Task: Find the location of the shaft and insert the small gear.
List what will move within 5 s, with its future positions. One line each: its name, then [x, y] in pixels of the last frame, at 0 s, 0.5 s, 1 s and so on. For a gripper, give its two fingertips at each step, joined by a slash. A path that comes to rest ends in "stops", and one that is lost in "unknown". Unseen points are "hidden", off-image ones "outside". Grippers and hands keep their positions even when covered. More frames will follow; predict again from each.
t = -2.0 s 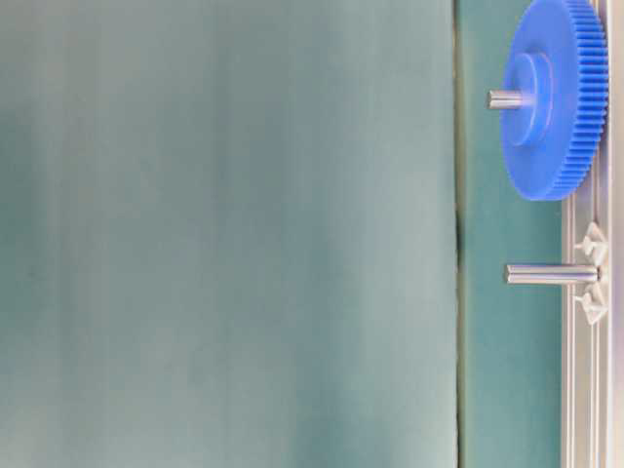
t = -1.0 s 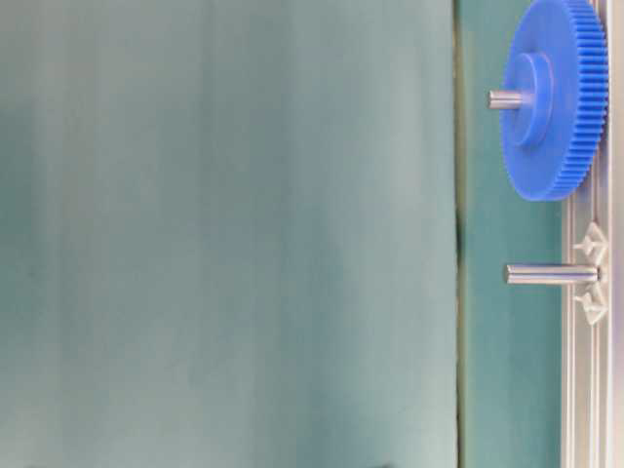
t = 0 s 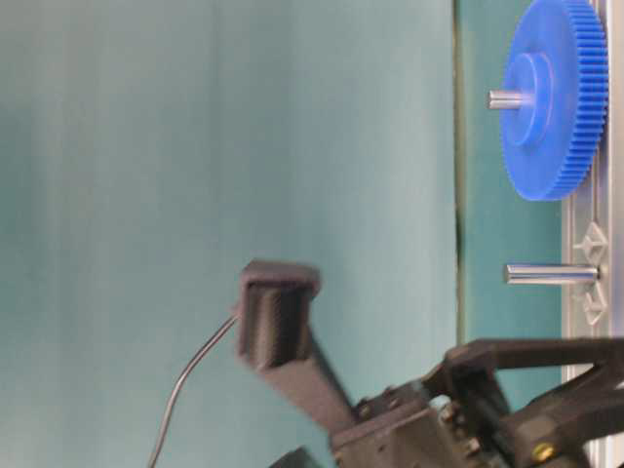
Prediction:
small blue gear: hidden hidden hidden hidden [433, 314] [477, 306] [509, 294] [502, 268] [498, 258] [497, 270] [510, 313]
black robot gripper: [622, 390]/[622, 349] [622, 385]/[622, 346] [622, 385]/[622, 346] [621, 403]/[620, 379] [420, 324]/[403, 314] [465, 314]/[446, 304] [509, 300]/[486, 292] [498, 271]/[478, 264] [492, 258]/[474, 253] [491, 272]/[473, 266] [508, 330]/[484, 319]

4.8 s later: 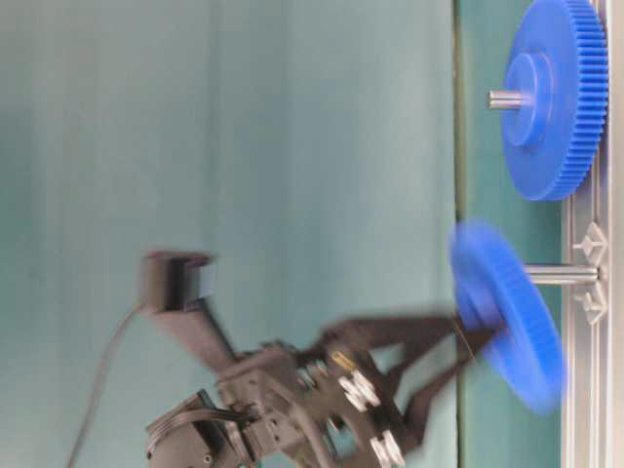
small blue gear: [507, 316] [513, 309] [498, 284] [484, 260] [503, 270] [505, 270] stops
black robot gripper: [499, 331]/[478, 319] [519, 328]/[492, 319] [498, 293]/[476, 286] [478, 259]/[461, 255] [502, 258]/[482, 253] [501, 259]/[481, 255] [499, 263]/[480, 257] [500, 263]/[480, 257] [500, 263]/[480, 257] [499, 264]/[479, 258] [500, 273]/[480, 267]

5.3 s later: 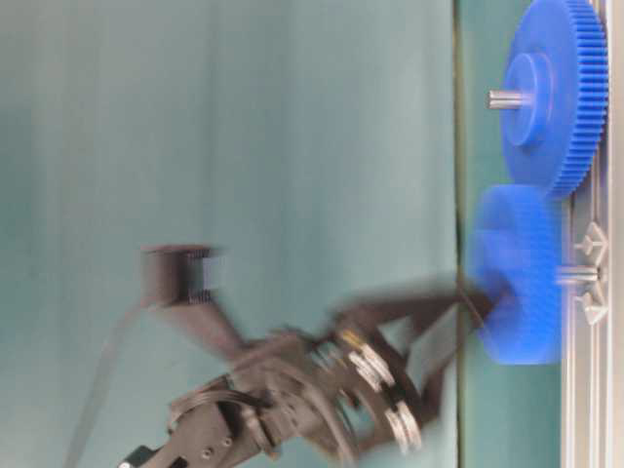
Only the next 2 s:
small blue gear: [517, 274] [573, 274] stops
black robot gripper: [503, 288]/[483, 281] [533, 367]/[492, 352] [467, 401]/[422, 386] [401, 435]/[352, 420] [336, 466]/[284, 452]

